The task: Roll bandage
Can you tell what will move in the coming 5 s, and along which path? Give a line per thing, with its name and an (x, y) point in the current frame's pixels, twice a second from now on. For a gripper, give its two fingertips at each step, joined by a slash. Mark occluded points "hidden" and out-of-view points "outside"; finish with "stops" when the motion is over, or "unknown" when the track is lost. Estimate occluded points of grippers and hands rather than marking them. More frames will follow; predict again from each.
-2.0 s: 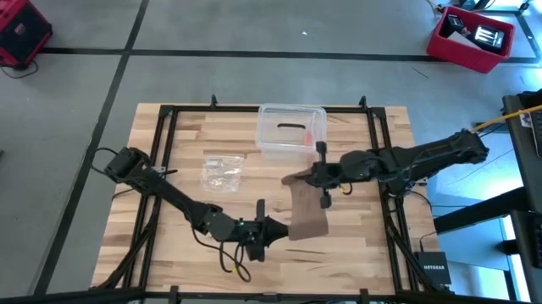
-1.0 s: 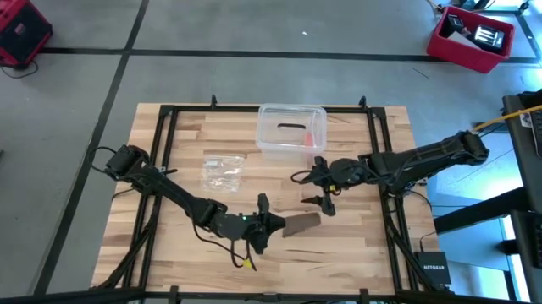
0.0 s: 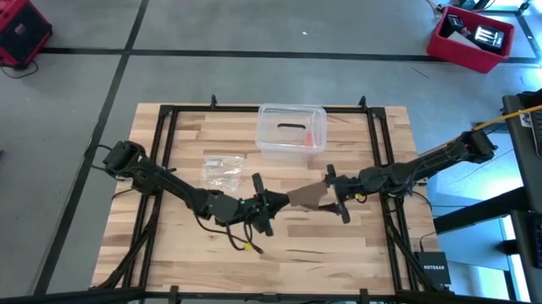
robot's right gripper: (313, 209)/(309, 193) (310, 202)/(307, 185) (309, 203)/(307, 190) (310, 205)/(307, 193) (307, 198)/(306, 185) (308, 199)/(306, 186) (308, 200)/(306, 187) (307, 199)/(307, 198) (312, 211)/(312, 210) (319, 223)/(319, 223) (319, 212)/(319, 211)

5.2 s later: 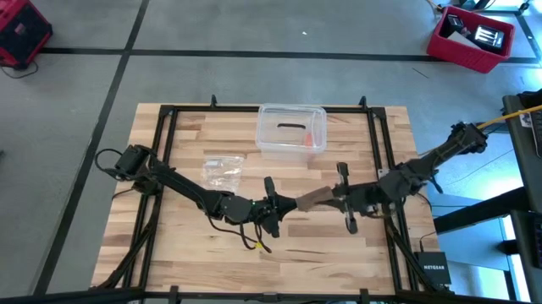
robot's right gripper: (314, 201)/(314, 200) (305, 190)/(305, 189) (307, 196)/(307, 184) (312, 201)/(309, 183) (320, 217)/(313, 198) (314, 213)/(310, 195) (312, 203)/(311, 198) (308, 192)/(308, 192) (304, 196)/(302, 189) (305, 197)/(303, 178) (307, 199)/(305, 180)

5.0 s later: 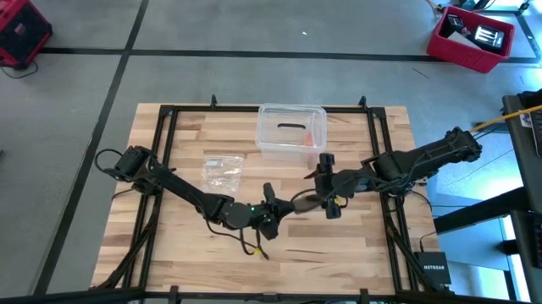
brown bandage: (309, 203) (309, 203) (309, 203) (310, 203) (311, 200) (310, 200) (310, 201) (310, 201) (314, 202) (321, 203) (324, 204)
robot's left gripper: (297, 206)/(297, 206) (297, 205)/(297, 205) (297, 205)/(297, 205) (297, 205)/(297, 206) (297, 204)/(297, 205) (297, 204)/(297, 204) (297, 205)/(297, 206) (297, 206)/(297, 206) (286, 202)/(286, 210) (248, 186)/(250, 193) (233, 189)/(236, 195)
robot's right gripper: (307, 199)/(305, 180) (308, 198)/(307, 180) (306, 197)/(304, 178) (312, 204)/(309, 185) (324, 220)/(319, 200) (312, 215)/(310, 196) (308, 212)/(306, 195) (306, 202)/(306, 197) (313, 205)/(313, 201) (325, 201)/(326, 198) (326, 204)/(328, 194)

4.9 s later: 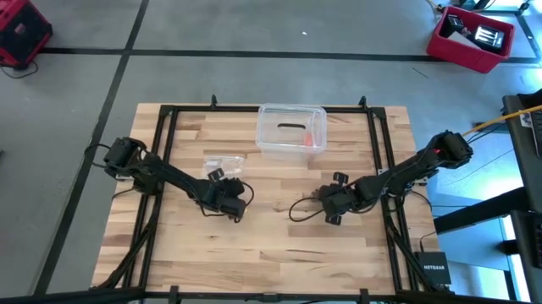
clear plastic bag: (223, 173) (240, 191) (244, 197) (245, 198) (249, 199) (250, 199) (250, 199) (251, 199) (252, 199) stops
robot's left gripper: (233, 185)/(236, 191) (253, 208)/(254, 215) (244, 199)/(246, 206) (219, 193)/(224, 197) (228, 199)/(231, 204) (225, 202)/(228, 206) (222, 202)/(226, 205) (224, 199)/(229, 202) (234, 204)/(238, 206) (238, 203)/(239, 204) (245, 206)/(245, 206)
robot's right gripper: (324, 203)/(326, 196) (325, 208)/(326, 192) (286, 206)/(288, 189) (273, 208)/(276, 192) (273, 208)/(276, 193) (273, 208)/(276, 194) (273, 208)/(276, 194) (269, 210)/(271, 195) (266, 211)/(268, 196) (268, 211)/(270, 196) (289, 211)/(290, 195)

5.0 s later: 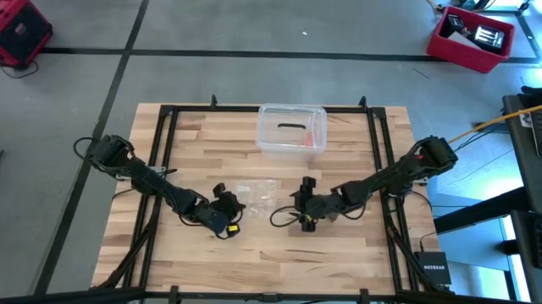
clear plastic bag: (256, 198) (257, 198) (256, 199) (255, 200) (255, 200) (255, 200) (255, 201) (255, 201) (257, 202) (262, 202) (275, 210)
robot's left gripper: (245, 206)/(245, 206) (243, 201)/(246, 204) (231, 200)/(237, 205) (231, 200)/(237, 204) (231, 200)/(238, 204) (232, 201)/(239, 205) (236, 204)/(241, 207) (240, 205)/(241, 206) (242, 205)/(242, 205) (247, 205)/(247, 205) (255, 207)/(255, 207)
robot's right gripper: (289, 211)/(290, 195) (279, 206)/(281, 191) (274, 207)/(277, 191) (272, 205)/(275, 190) (272, 206)/(275, 191) (272, 206)/(275, 191) (272, 206)/(275, 191) (272, 206)/(275, 191) (275, 206)/(278, 191) (284, 203)/(286, 187) (302, 202)/(303, 187)

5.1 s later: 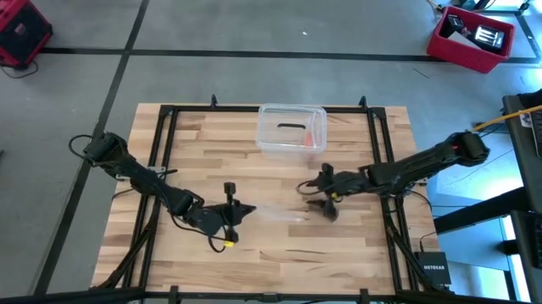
clear plastic bag: (278, 212) (280, 214) (281, 205) (283, 202) (282, 196) stops
robot's left gripper: (256, 207)/(256, 207) (259, 207)/(259, 207) (260, 200)/(260, 200) (261, 198)/(261, 198) (259, 196)/(260, 199) (282, 177)/(284, 190) (302, 182)/(303, 193) (299, 183)/(300, 193) (299, 186)/(300, 188) (295, 186)/(295, 188) (276, 191)/(277, 193)
robot's right gripper: (307, 202)/(307, 186) (308, 202)/(307, 187) (308, 208)/(305, 196) (306, 198)/(305, 191) (306, 190)/(306, 190) (302, 186)/(302, 186) stops

